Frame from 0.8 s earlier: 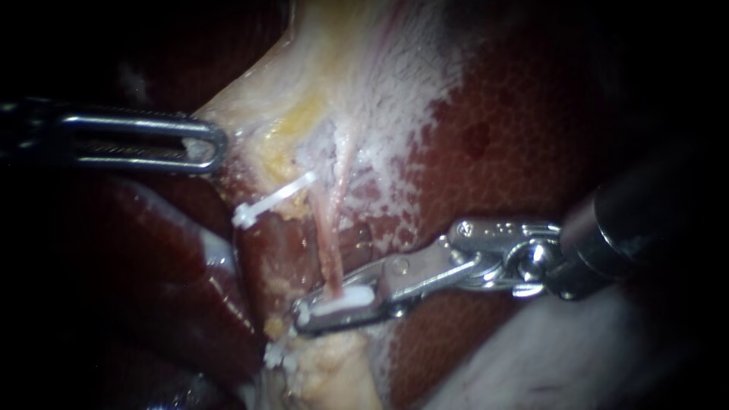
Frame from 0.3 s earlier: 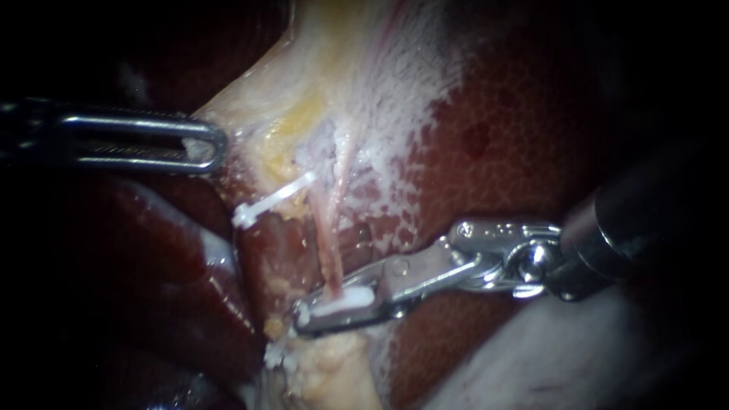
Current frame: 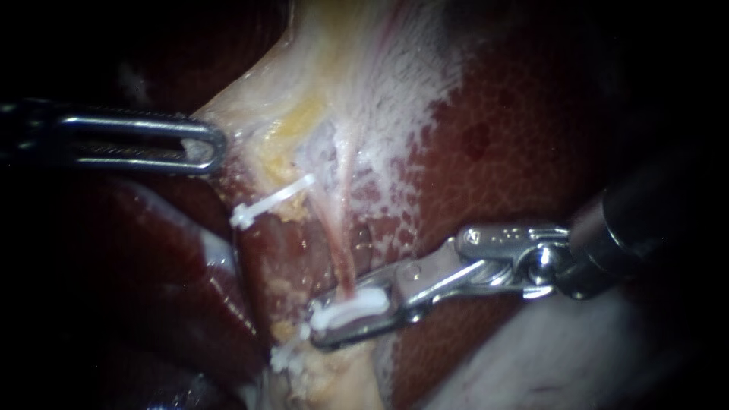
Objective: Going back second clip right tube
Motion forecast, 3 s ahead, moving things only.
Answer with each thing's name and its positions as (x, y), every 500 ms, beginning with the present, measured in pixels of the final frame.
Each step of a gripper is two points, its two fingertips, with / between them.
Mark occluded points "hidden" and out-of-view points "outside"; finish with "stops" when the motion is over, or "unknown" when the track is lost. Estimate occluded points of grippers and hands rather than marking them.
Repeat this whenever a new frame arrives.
white surgical clip: (350, 309) (345, 304) (343, 299) (344, 297) (349, 297) (357, 295) (364, 293)
pale gallbladder tissue: (310, 101) (309, 101) (308, 101) (308, 100) (312, 100) (326, 102) (341, 105)
left gripper: (223, 146)/(219, 161) (222, 146)/(218, 161) (220, 146)/(216, 161) (219, 145)/(216, 160) (229, 141)/(226, 156) (265, 151)/(261, 165) (303, 167)/(298, 180)
right gripper: (313, 311)/(316, 341) (336, 271)/(338, 326) (368, 236)/(370, 309) (419, 202)/(421, 281) (443, 189)/(446, 272) (446, 191)/(449, 274) (448, 192)/(451, 276)

